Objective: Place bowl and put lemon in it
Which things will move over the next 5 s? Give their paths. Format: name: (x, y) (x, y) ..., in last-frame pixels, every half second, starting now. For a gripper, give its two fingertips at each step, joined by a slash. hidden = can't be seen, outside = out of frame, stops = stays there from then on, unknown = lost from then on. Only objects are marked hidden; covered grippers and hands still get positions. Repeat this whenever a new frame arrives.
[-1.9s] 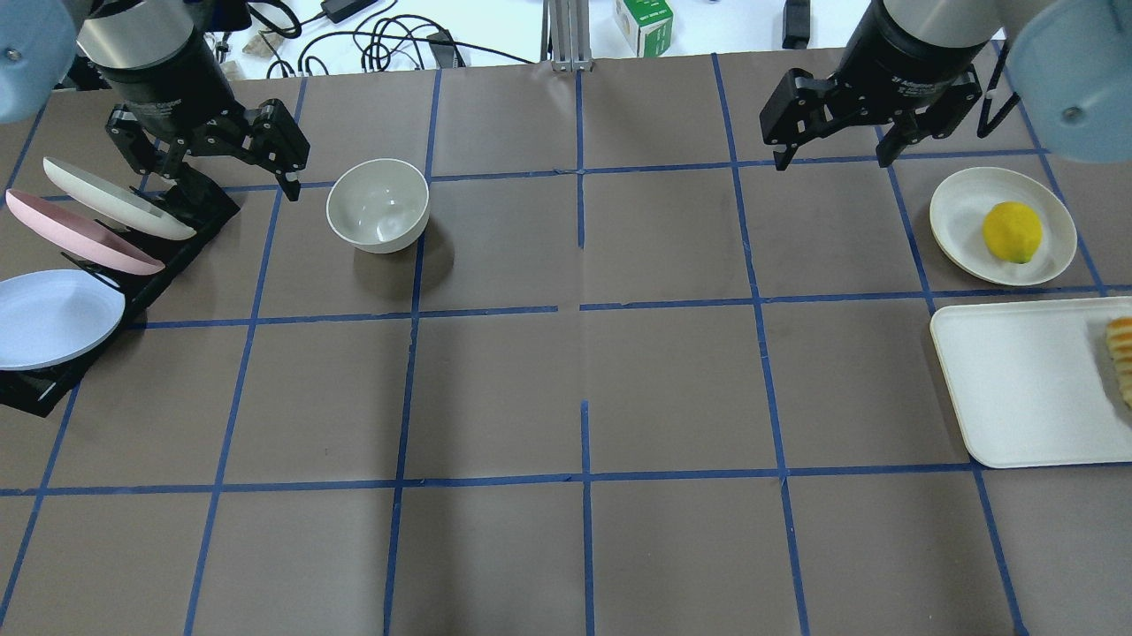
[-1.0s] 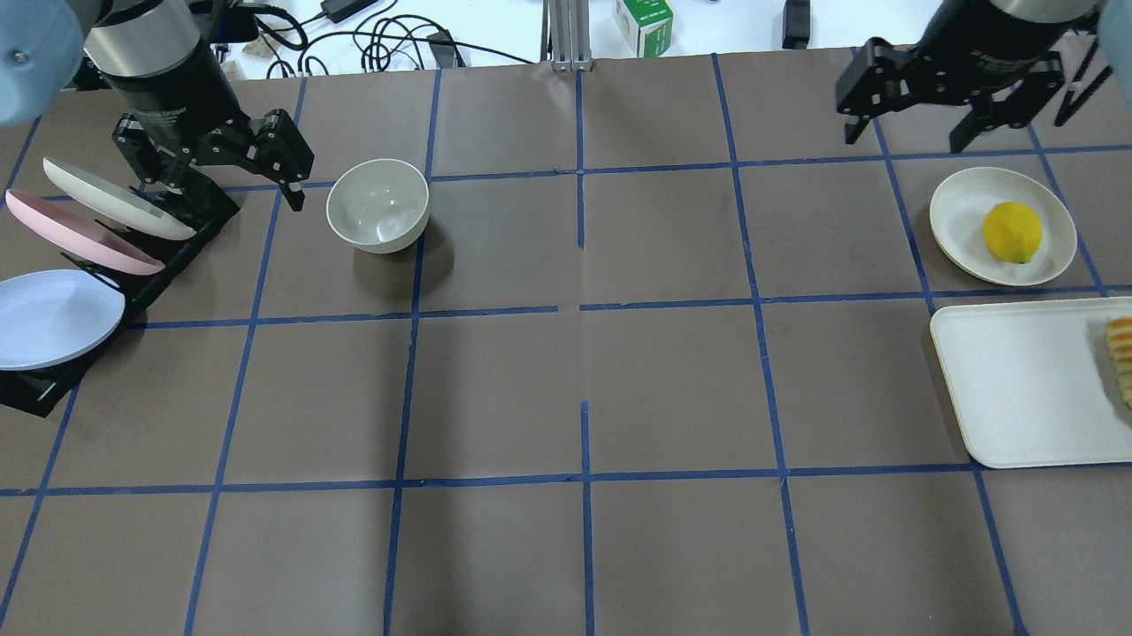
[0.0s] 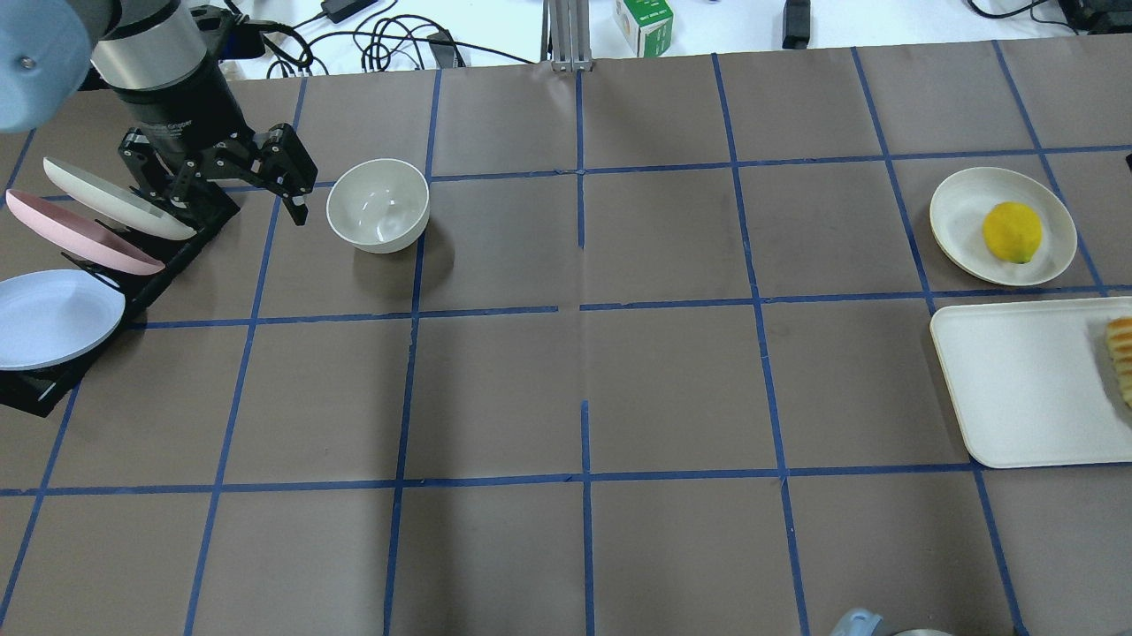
yellow lemon: (1012, 231) (1012, 231) (1012, 231) (1012, 231) (1014, 230) (1028, 222) (1060, 204) (1117, 179) (1084, 173) (955, 167) (841, 176)
robot's left gripper: (213, 221)/(299, 219) (207, 211)/(294, 209) (211, 207)/(298, 205) (210, 205)/(296, 204) (210, 203)/(296, 201) (209, 202)/(295, 199) (208, 201)/(294, 198) (203, 199)/(291, 196) (212, 206)/(298, 202) (225, 228)/(309, 225) (234, 232)/(315, 227)
robot's right gripper: outside (1081, 192)/outside (999, 208)/(1060, 200) (978, 222)/(1035, 214) (981, 230)/(1032, 222) (993, 230)/(1029, 224) (1033, 197)/(1075, 190) (1109, 171)/outside (1057, 171)/(1112, 164) (892, 163)/(949, 159) (777, 176)/(834, 175)

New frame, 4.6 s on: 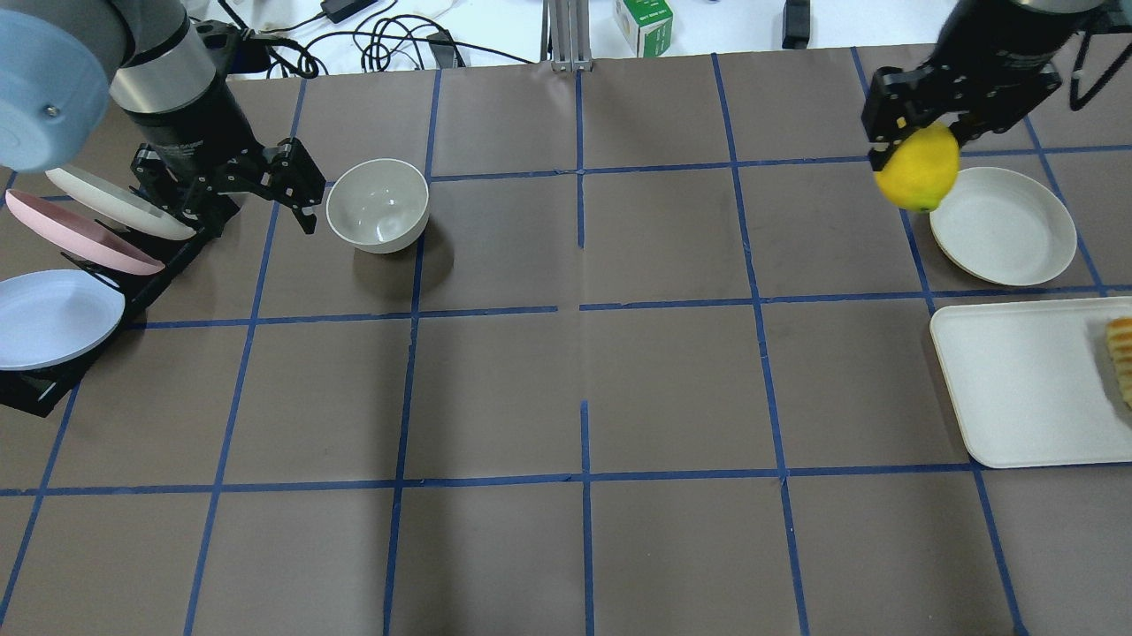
white bowl: (377, 205) (377, 205) (377, 205) (377, 205) (377, 205) (371, 206) (390, 208) (462, 182) (571, 207) (601, 257) (598, 262)
yellow lemon: (918, 168) (808, 179) stops
robot's left gripper: (226, 232)/(310, 229) (247, 220)/(324, 213) (256, 187)/(326, 181) (264, 200)/(325, 195) (294, 217)/(347, 213) (331, 226)/(334, 225) (348, 213)/(348, 213) (414, 189)/(414, 189) (527, 217)/(527, 217) (551, 264)/(551, 264) (547, 273)/(547, 273)
robot's right gripper: (849, 167)/(906, 164) (763, 179)/(820, 178) (758, 177)/(814, 176) (761, 175)/(817, 174) stops

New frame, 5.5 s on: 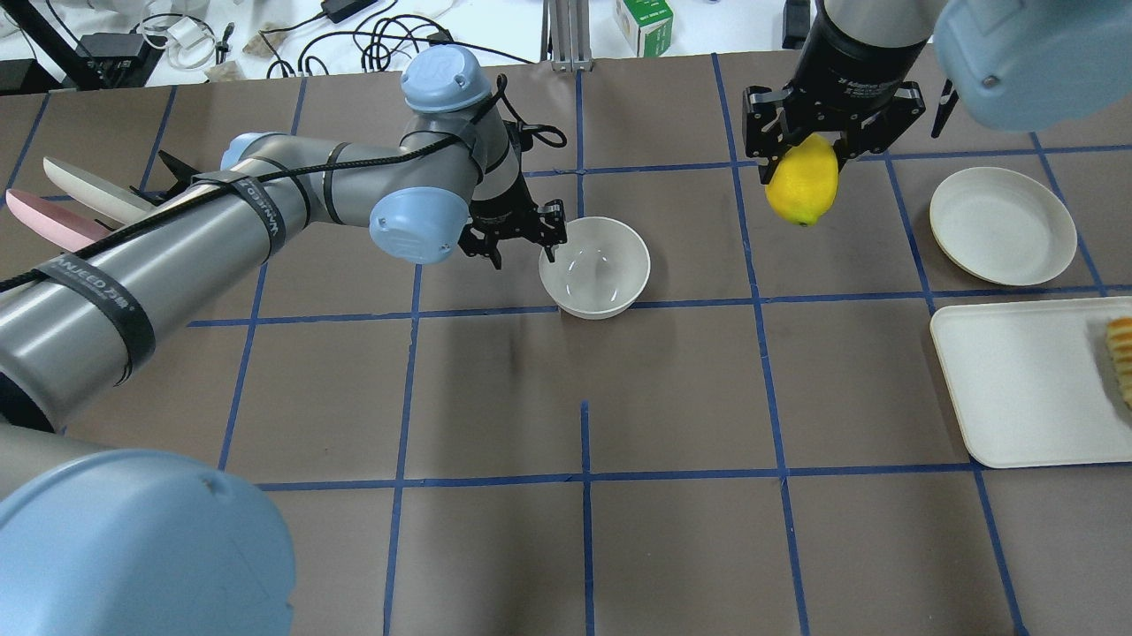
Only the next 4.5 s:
yellow lemon: (801, 178) (772, 188) (676, 210) (600, 257) (600, 279) stops
robot's left gripper: (504, 264)/(547, 258) (428, 221)/(496, 212) (360, 207)/(436, 200) (338, 210)/(418, 202) (327, 225)/(407, 216) (330, 228)/(410, 219) (329, 222)/(409, 213) (322, 223)/(406, 215) (283, 207)/(367, 200) (254, 201)/(340, 194)
robot's right gripper: (766, 177)/(823, 176) (744, 185)/(798, 184) (618, 215)/(665, 215) (579, 252)/(620, 252) (581, 281)/(619, 281) (572, 254)/(635, 255) (592, 217)/(669, 219) (632, 228)/(723, 232) (726, 188)/(820, 191) (772, 175)/(868, 176)

